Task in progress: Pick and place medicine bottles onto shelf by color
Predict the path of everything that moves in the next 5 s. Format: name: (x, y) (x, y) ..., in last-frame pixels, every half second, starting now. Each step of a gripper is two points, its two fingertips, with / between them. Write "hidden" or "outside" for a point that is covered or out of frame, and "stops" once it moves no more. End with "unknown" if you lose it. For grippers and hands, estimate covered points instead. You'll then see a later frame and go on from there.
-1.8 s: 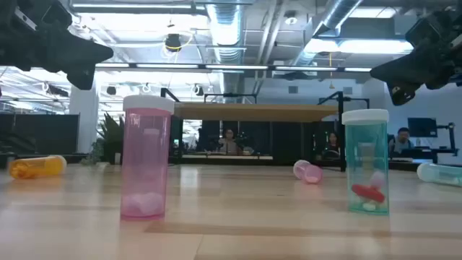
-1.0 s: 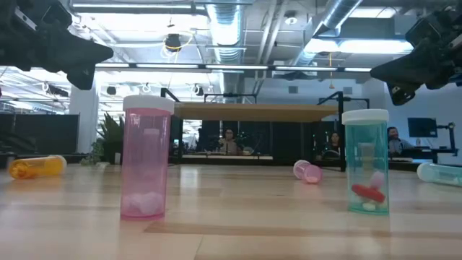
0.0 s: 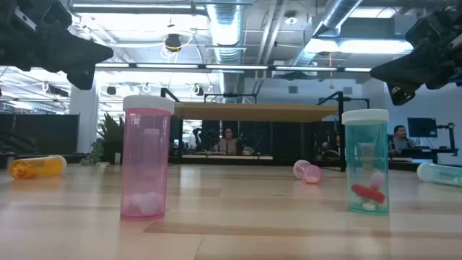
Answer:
robot's right gripper: (372, 78)/(371, 80) (372, 78)/(371, 79) (372, 78)/(371, 79) (372, 78)/(371, 79) (370, 66)/(369, 67) (366, 27)/(365, 28) outside/(365, 2) (361, 44)/(364, 48) (374, 84)/(390, 88) (367, 115)/(386, 117) (361, 134)/(379, 135)

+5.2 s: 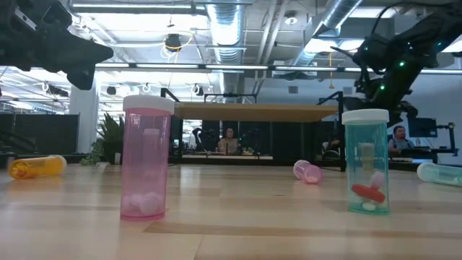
orange pill bottle: (367, 157) (367, 157) (368, 156) (366, 144) (359, 113) (337, 77) (308, 73) (298, 90) (296, 98) stops
robot's right gripper: (353, 135)/(370, 136) (358, 148)/(375, 148) (356, 152)/(373, 151) (357, 150)/(371, 149) (350, 110)/(363, 111) (329, 66)/(341, 70) (296, 65)/(307, 68) (290, 88)/(301, 89) (288, 98)/(299, 98) stops

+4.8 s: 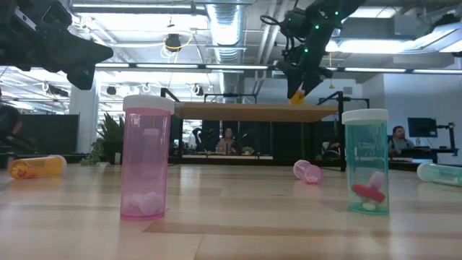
robot's left gripper: (112, 54)/(112, 54) (112, 54)/(112, 54) (112, 54)/(112, 54) (112, 54)/(112, 54) (112, 54)/(112, 54) (112, 54)/(112, 54) (112, 54)/(112, 54) (112, 54)/(112, 54) (112, 54)/(112, 54) (115, 33)/(115, 33) outside
robot's right gripper: (288, 98)/(300, 99) (287, 98)/(299, 98) (288, 99)/(300, 99) (286, 94)/(304, 95) (308, 59)/(322, 66) outside/(366, 24) outside/(400, 15) outside outside outside outside

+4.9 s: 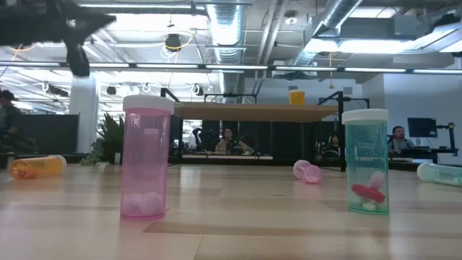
small pink pill bottle: (150, 155) (150, 155) (150, 155) (150, 155) (150, 155) (150, 155) (150, 155) (150, 155) (151, 155) (161, 143) (191, 105)
robot's left gripper: (117, 14)/(117, 14) outside (162, 15)/(159, 9) (161, 79)/(150, 66) (157, 123)/(144, 118) (159, 135)/(147, 135) (157, 135)/(145, 134) (157, 135)/(144, 133) (155, 135)/(147, 134) (158, 129)/(151, 128) (196, 85)/(194, 83)
robot's right gripper: outside outside outside outside/(339, 31) outside/(329, 32) outside/(329, 34) outside/(329, 34) outside/(329, 34) outside/(328, 30) stops

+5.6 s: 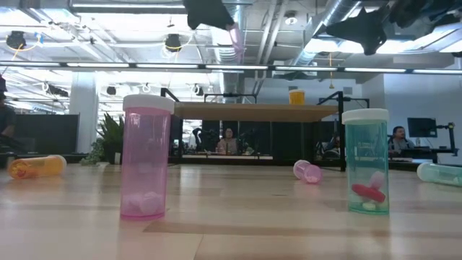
small pink pill bottle: (236, 40) (256, 53) (263, 74) (263, 86) (263, 93) (263, 101) stops
robot's left gripper: (231, 28)/(232, 24) (255, 37)/(257, 33) (260, 74)/(262, 72) (259, 79)/(261, 77) (261, 96)/(263, 94) (259, 100)/(261, 98) (251, 99)/(255, 96) (232, 61)/(234, 57) outside outside outside
robot's right gripper: outside/(326, 33) (334, 6)/(322, 38) (336, 14)/(324, 44) (335, 14)/(323, 44) (334, 16)/(323, 45) (331, 19)/(321, 48) (331, 19)/(321, 48) (333, 35)/(330, 64) outside/(366, 20) (452, 21)/(429, 46) (442, 45)/(429, 54)

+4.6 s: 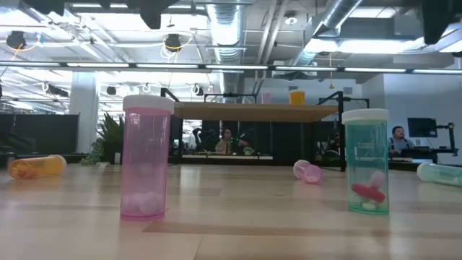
robot's left gripper: outside (196, 1)/outside (196, 20)/(198, 15) (193, 42)/(193, 36) (179, 51)/(175, 43) (149, 37)/(141, 29) (142, 28)/(133, 20) (123, 4)/outside outside outside outside
robot's right gripper: (461, 20)/(435, 46) (424, 49)/(414, 58) (360, 65)/(366, 74) (363, 60)/(377, 72) (406, 36)/(419, 56) (405, 35)/(427, 53) (392, 28)/(418, 50) (381, 27)/(400, 53) (396, 2)/(407, 43) outside outside

